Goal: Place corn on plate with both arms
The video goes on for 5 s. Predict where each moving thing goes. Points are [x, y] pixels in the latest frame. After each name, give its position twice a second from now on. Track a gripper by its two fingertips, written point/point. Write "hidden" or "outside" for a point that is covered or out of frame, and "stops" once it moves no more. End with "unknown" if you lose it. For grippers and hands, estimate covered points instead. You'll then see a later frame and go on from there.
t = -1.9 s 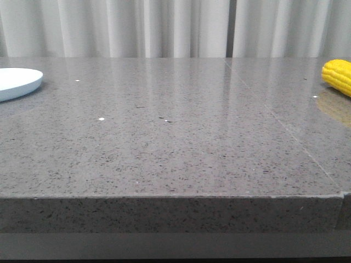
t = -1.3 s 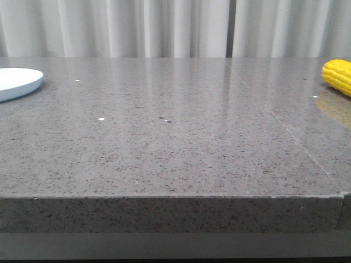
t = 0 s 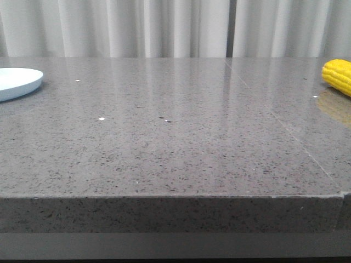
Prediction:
light blue plate: [18, 83] [18, 83] [18, 83] [18, 83] [18, 83] [18, 83] [19, 83] [20, 84] [21, 84] [45, 46] [120, 68]
robot's left gripper: outside outside outside outside outside outside outside outside outside outside [91, 21]/[91, 21]

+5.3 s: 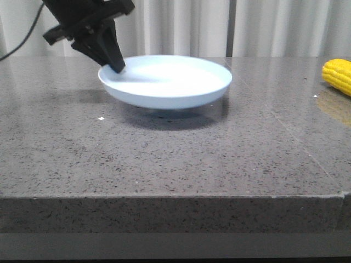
light blue plate: [165, 82] [165, 94] [166, 98] [167, 102] stops
yellow corn cob: [339, 77] [339, 77] [339, 77] [339, 77] [339, 77] [339, 77] [339, 77] [339, 77] [339, 77] [338, 77] [335, 59]
robot's left gripper: [119, 48]/[119, 48] [120, 60]/[121, 60] [111, 63]/[130, 58] [105, 18]/[130, 15] outside outside outside stops
robot's right gripper: outside outside outside outside outside outside outside outside outside [343, 82]/outside [346, 76]/outside

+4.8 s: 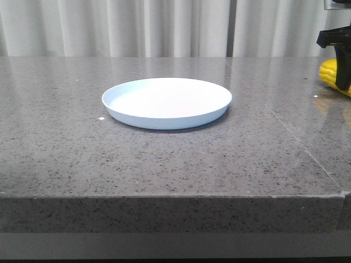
yellow corn cob: [337, 77] [300, 45] [210, 40] [174, 74] [163, 85] [160, 85] stops
robot's right gripper: [347, 87]/outside [301, 19]/[325, 20] [187, 32]/[210, 34] [159, 75]/[185, 80] [154, 72]/[190, 78] outside outside outside outside outside outside

